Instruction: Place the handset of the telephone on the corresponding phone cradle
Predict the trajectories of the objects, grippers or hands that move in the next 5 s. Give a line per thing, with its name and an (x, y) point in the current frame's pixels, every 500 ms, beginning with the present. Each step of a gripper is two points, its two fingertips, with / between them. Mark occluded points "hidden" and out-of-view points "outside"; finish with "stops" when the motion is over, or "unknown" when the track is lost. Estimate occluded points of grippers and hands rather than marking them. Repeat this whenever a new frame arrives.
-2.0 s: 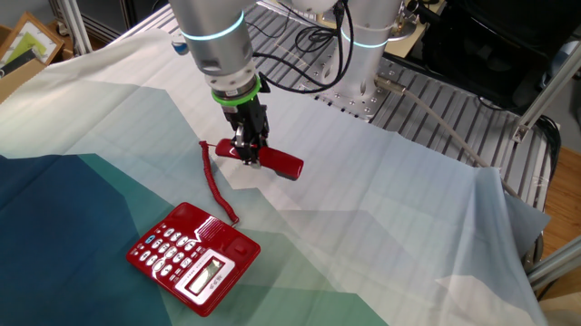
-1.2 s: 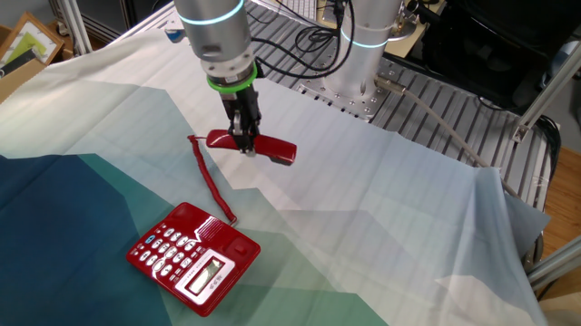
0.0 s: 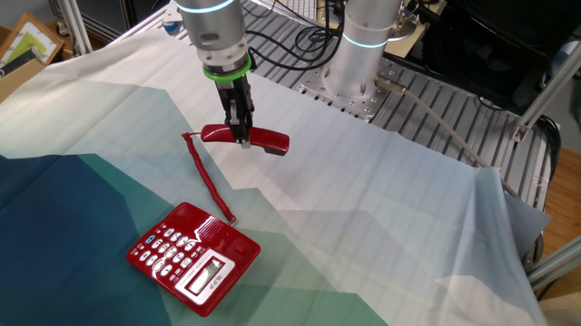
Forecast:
red telephone handset: (245, 138) (244, 139) (245, 138) (244, 138) (244, 138) (244, 138) (244, 138) (244, 138) (242, 140) (232, 152) (230, 165)
gripper: (242, 155)/(244, 141) (242, 156)/(243, 143) (242, 156)/(243, 142) (242, 156)/(243, 143) (243, 156)/(242, 143) (243, 156)/(242, 143) (244, 156)/(242, 143) (243, 156)/(241, 142) (239, 159)/(238, 145) (230, 173)/(231, 158) (228, 194)/(231, 177)

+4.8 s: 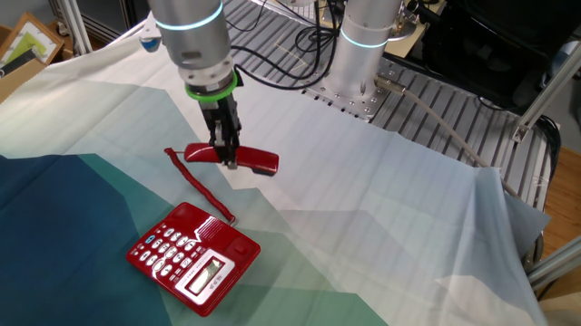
red telephone handset: (231, 157) (228, 179) (228, 183) (228, 183) (228, 183) (229, 183) (228, 181) (228, 181) (228, 181) (226, 183) (218, 202)
gripper: (229, 179)/(232, 163) (227, 201)/(230, 184) (228, 200)/(231, 183) (228, 201)/(231, 184) (229, 201)/(230, 184) (231, 199)/(230, 183) (229, 200)/(229, 183) (225, 201)/(229, 184) (217, 203)/(226, 187) (207, 216)/(219, 198) (208, 224)/(221, 207)

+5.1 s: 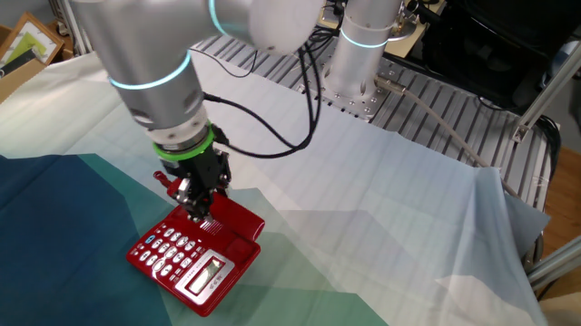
red telephone handset: (216, 207) (216, 207) (216, 207) (210, 224) stops
gripper: (199, 232)/(214, 214) (199, 237)/(215, 220) (197, 240)/(212, 223) (199, 241)/(214, 224) (200, 242)/(215, 226) (202, 242)/(216, 226) (200, 243)/(214, 227) (201, 243)/(215, 226) (201, 243)/(215, 226) (201, 243)/(215, 226) (201, 244)/(221, 220)

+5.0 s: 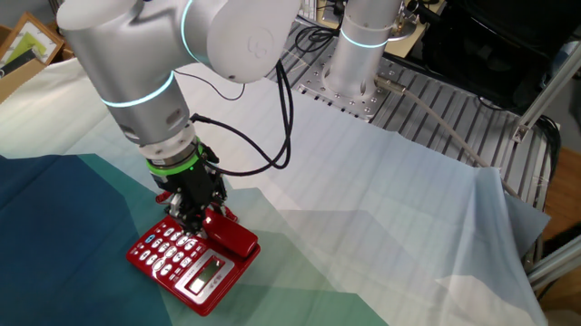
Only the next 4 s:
gripper: (201, 243)/(215, 226) (201, 243)/(215, 227) (201, 243)/(215, 226) (201, 243)/(215, 227) (200, 244)/(222, 218) (195, 237)/(222, 203) (198, 234)/(217, 206) (205, 226)/(216, 204) (208, 216)/(217, 195)

